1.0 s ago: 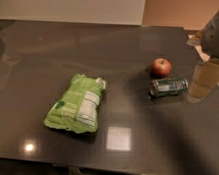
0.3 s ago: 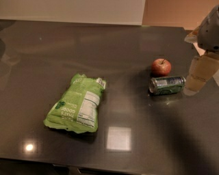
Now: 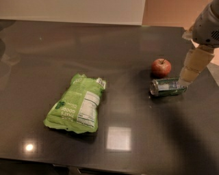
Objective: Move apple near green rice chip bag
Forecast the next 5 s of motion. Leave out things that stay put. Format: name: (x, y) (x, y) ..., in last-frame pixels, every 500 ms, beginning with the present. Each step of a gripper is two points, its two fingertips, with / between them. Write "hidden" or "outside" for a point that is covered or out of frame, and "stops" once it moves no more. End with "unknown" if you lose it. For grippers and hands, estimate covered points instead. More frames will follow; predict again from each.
red apple: (161, 68) (161, 68) (161, 68) (161, 68) (161, 68) (162, 67) (165, 65) (158, 64) (151, 64) (138, 71) (127, 80)
robot gripper: (183, 84)/(184, 36) (173, 75)/(178, 38) (166, 71)/(174, 41) (159, 70)/(170, 46) (155, 71)/(167, 51) (155, 73)/(166, 56) (156, 73)/(164, 62) (150, 73)/(157, 61) (144, 73)/(151, 60) (134, 82)/(139, 68) (126, 93)/(129, 77)

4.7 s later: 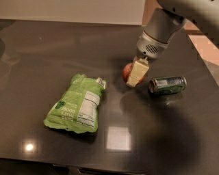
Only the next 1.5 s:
red apple: (133, 74) (124, 83) (119, 92) (118, 95)
robot gripper: (130, 86)/(136, 71) (123, 96)/(126, 80) (119, 105)/(121, 89) (119, 108)/(120, 92)

